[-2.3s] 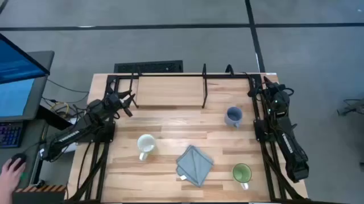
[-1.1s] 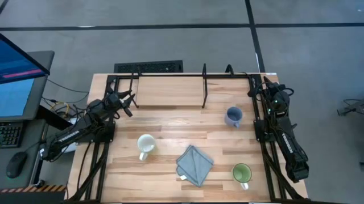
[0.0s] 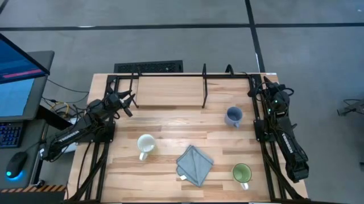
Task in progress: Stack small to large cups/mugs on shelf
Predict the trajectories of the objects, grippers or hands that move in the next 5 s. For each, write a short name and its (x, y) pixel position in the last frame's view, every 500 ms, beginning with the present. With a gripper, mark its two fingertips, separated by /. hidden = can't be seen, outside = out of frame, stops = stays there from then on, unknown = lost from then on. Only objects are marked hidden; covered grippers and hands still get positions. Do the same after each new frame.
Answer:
robot's left gripper: (132, 90)/(135, 93) (132, 90)/(135, 93) (132, 90)/(135, 93) (132, 90)/(135, 93) (132, 90)/(135, 93) (132, 90)/(135, 93) (135, 93)/(137, 96) (137, 97)/(138, 101) (136, 102)/(136, 106) (134, 102)/(134, 107) (141, 110)/(141, 115)

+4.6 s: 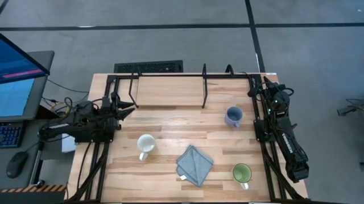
robot's left gripper: (134, 103)/(135, 108) (142, 113)/(142, 118) (149, 123)/(149, 128) (149, 123)/(149, 130) (149, 121)/(148, 132) (149, 121)/(149, 131) (148, 126)/(150, 136) (145, 141)/(148, 151) (141, 151)/(147, 158) (139, 155)/(147, 160) (138, 152)/(147, 157)

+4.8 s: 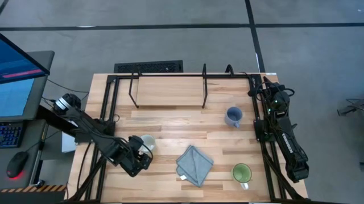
pale green mug with white interior: (147, 146) (147, 146) (147, 146) (147, 146) (147, 146) (147, 145) (149, 143) (150, 143) (151, 143) stops
robot's left gripper: (139, 153)/(147, 158) (138, 151)/(147, 156) (140, 153)/(149, 158) (139, 150)/(148, 155) (138, 154)/(147, 159) (143, 152)/(151, 158) (144, 150)/(152, 156) (145, 149)/(152, 154) (146, 149)/(151, 153) stops

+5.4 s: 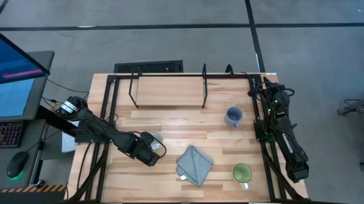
pale green mug with white interior: (154, 143) (154, 143) (154, 140) (155, 136) (155, 134) hidden hidden hidden (149, 84) (149, 84) hidden
robot's left gripper: (148, 151)/(150, 152) (148, 151)/(150, 152) (148, 149)/(149, 150) (149, 145)/(150, 146) (148, 136)/(149, 137) (145, 117)/(146, 118) (144, 102)/(146, 103) (145, 95)/(146, 95) (147, 92)/(148, 92) stops

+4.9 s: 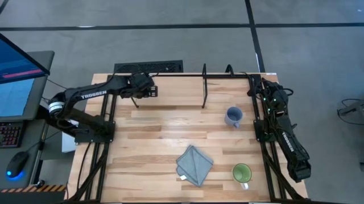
robot's left gripper: (146, 91)/(147, 91) (148, 93)/(150, 93) (147, 93)/(150, 93) (147, 94)/(150, 94) (147, 94)/(150, 94) (145, 94)/(152, 94) (144, 97)/(154, 97) (144, 97)/(154, 97) (143, 96)/(153, 95) (144, 97)/(154, 97) (139, 88)/(150, 88)

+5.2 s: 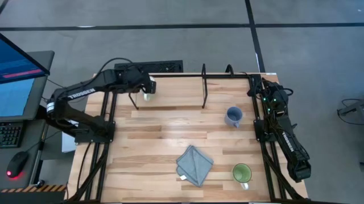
robot's left gripper: (139, 83)/(150, 85) (132, 84)/(143, 92) (130, 94)/(138, 104) (133, 90)/(140, 101) (133, 90)/(139, 100) (133, 89)/(140, 99) (126, 87)/(133, 97) (129, 88)/(136, 98) (124, 84)/(133, 93) (117, 79)/(127, 85) (116, 79)/(126, 84)

